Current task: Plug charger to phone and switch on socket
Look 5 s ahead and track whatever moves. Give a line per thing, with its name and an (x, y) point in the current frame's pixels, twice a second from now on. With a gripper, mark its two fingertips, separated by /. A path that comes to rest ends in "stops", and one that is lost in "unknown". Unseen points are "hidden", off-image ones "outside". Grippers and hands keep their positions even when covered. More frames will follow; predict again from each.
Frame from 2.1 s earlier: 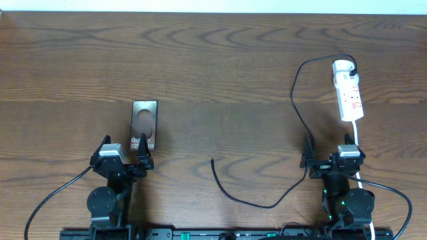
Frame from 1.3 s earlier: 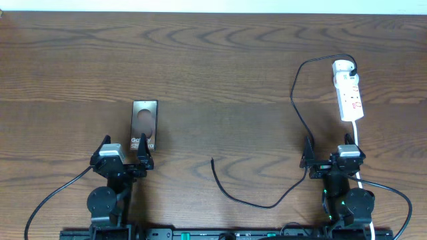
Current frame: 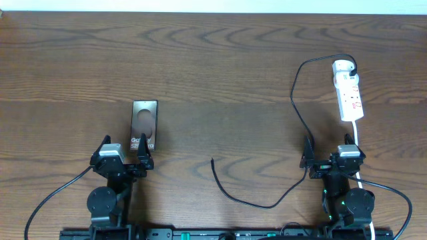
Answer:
robot's left gripper: (113, 137)/(145, 136) (113, 137)/(145, 136) (113, 137)/(145, 136) (113, 137)/(144, 135) (100, 122)/(134, 116) (108, 111)/(140, 105) (113, 115)/(144, 109) (115, 116)/(148, 111) (123, 116)/(155, 115) (125, 117)/(156, 118) (128, 121)/(159, 122)

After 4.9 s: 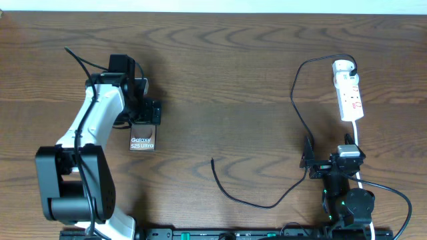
robot's left gripper: (128, 120)/(158, 121) (131, 122)/(160, 122) (131, 123)/(161, 122) (132, 124)/(161, 123) (132, 126)/(161, 126) (131, 126)/(160, 127) stops

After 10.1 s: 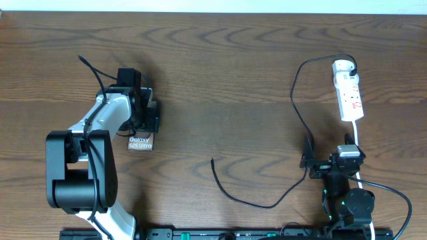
Galaxy smartphone: (141, 125) (141, 125) (141, 125) (141, 122) (143, 114) (157, 111) (177, 111) (185, 111) (185, 107) (181, 109) (172, 117)
robot's left gripper: (134, 126)/(155, 128) (134, 126)/(155, 128) (134, 126)/(155, 128) (133, 126)/(155, 128) (132, 114)/(155, 115) (148, 113)/(169, 110) (173, 118)/(185, 102) (185, 120)/(186, 93) (187, 121)/(185, 93) (183, 121)/(183, 94) (169, 128)/(173, 103)

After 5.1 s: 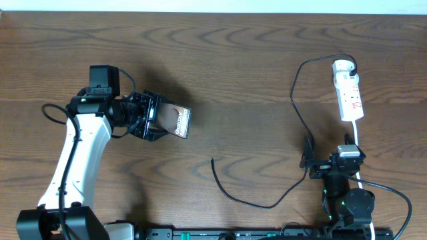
robot's left gripper: (168, 128)/(173, 103) (167, 128)/(172, 103) (167, 128)/(172, 103) (167, 128)/(172, 103) (161, 131)/(166, 106) (161, 131)/(165, 106) (162, 131)/(163, 106) (162, 133)/(162, 109) (163, 133)/(163, 109) (166, 134)/(167, 110) (167, 134)/(167, 110)
robot's right gripper: (308, 137)/(344, 136) (306, 133)/(344, 128) (291, 120)/(326, 102) (259, 75)/(262, 54) (209, 87)/(216, 89) (188, 98)/(198, 98) (172, 113)/(188, 113) (172, 111)/(189, 111) (169, 118)/(178, 118) (167, 120)/(176, 119) (165, 123)/(172, 122)

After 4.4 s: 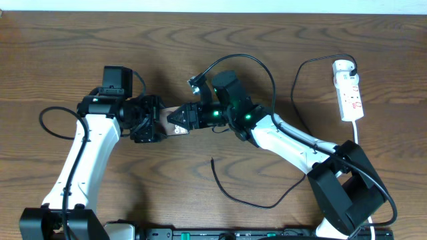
Galaxy smartphone: (166, 122) (168, 122) (169, 122) (173, 119) (180, 112) (214, 79) (204, 48) (187, 53) (179, 53) (176, 51) (156, 54)
robot's left gripper: (165, 134)/(165, 109) (167, 134)/(167, 110) (167, 134)/(167, 110) (167, 128)/(167, 113) (167, 132)/(168, 101) (171, 84)/(179, 60) (170, 54)/(178, 34) (172, 50)/(176, 26) (168, 42)/(169, 31) (167, 38)/(167, 37) (154, 36)/(154, 35)
robot's right gripper: (168, 119)/(178, 118) (165, 123)/(172, 122) (165, 123)/(172, 122) (172, 124)/(172, 124) (179, 119)/(179, 119) (219, 79)/(219, 79) (214, 48)/(214, 48) (191, 56)/(191, 56) (187, 57)/(187, 57) (187, 55)/(187, 55) (189, 41)/(186, 65)

